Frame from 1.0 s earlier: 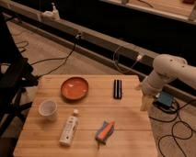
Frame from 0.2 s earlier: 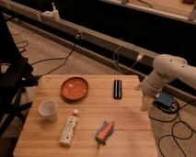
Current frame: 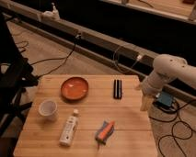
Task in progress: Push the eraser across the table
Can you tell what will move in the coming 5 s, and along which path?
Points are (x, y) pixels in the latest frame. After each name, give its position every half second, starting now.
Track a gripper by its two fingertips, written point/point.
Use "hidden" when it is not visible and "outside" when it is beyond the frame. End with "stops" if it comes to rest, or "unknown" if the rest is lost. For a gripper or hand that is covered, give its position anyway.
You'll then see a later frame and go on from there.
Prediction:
black striped eraser: (118, 89) (118, 89) (118, 89) (118, 89) (118, 89) (118, 89) (118, 89) (118, 89) (117, 89) (112, 89) (100, 89)
robot's right gripper: (142, 111)/(137, 91) (142, 111)/(137, 92) (141, 108)/(137, 94) (139, 101)/(138, 98) (134, 93)/(134, 91) (133, 90)/(132, 89) (130, 88)/(130, 86) (127, 90)/(127, 89) (123, 92)/(123, 91) (115, 91)/(115, 90) (105, 91)/(104, 90)

